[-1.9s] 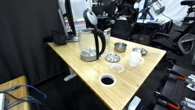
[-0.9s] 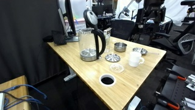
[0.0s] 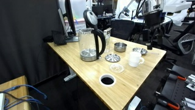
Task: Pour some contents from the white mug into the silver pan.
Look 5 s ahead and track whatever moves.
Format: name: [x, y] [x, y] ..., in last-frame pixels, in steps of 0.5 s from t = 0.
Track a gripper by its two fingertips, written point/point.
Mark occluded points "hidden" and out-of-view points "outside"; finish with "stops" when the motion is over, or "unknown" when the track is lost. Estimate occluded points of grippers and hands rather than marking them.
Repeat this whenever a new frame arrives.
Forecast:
white mug: [135, 59] [135, 59] [135, 59] [135, 59] [135, 59] [135, 59] [134, 59] [133, 58] [133, 54] [134, 53] [136, 52]
gripper: [159, 44]/[150, 49] [159, 48]/[151, 53] [156, 51]/[149, 55] [153, 57]/[147, 62] [151, 60]/[144, 65] [147, 62]/[141, 66] [142, 63]/[140, 65] [141, 64]/[141, 64] [140, 60]/[139, 60] [144, 58]/[142, 58] [143, 58]/[142, 58]

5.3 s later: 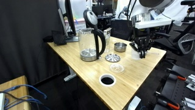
white mug: [137, 52] [140, 50] [140, 50] [140, 49] [140, 48] [140, 47] [140, 47] [140, 47] [140, 47] [139, 46] [139, 45]
gripper: [143, 58]/[141, 58] [144, 56]/[142, 56] [143, 56]/[142, 56] [142, 55]/[141, 55] [138, 50]/[137, 50] [139, 49]/[137, 49] [139, 49]/[137, 49] [139, 49]/[137, 48] [139, 47]/[137, 47] [138, 45]/[137, 45] [139, 45]/[137, 44]

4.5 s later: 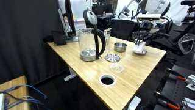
white mug: [139, 46] [139, 45] [139, 44] [138, 41] [139, 39] [141, 37] [143, 37] stops
pale yellow grains: hidden hidden hidden hidden hidden hidden hidden hidden [142, 48] [141, 50] [140, 52]
gripper: [138, 45]/[137, 45] [139, 45]/[137, 45] [138, 39]/[137, 39] [138, 36]/[136, 36] [140, 33]/[139, 33] [144, 30]/[142, 29] [146, 30]/[144, 30] [147, 28]/[146, 28] stops

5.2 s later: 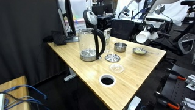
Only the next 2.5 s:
white mug: [143, 36] [141, 42] [142, 47] [141, 52] [141, 55] [140, 55]
gripper: [146, 28]/[145, 28] [144, 36]/[143, 35] [145, 44]/[143, 44] [145, 56]/[144, 56] [145, 58]/[143, 58] [147, 60]/[143, 60]

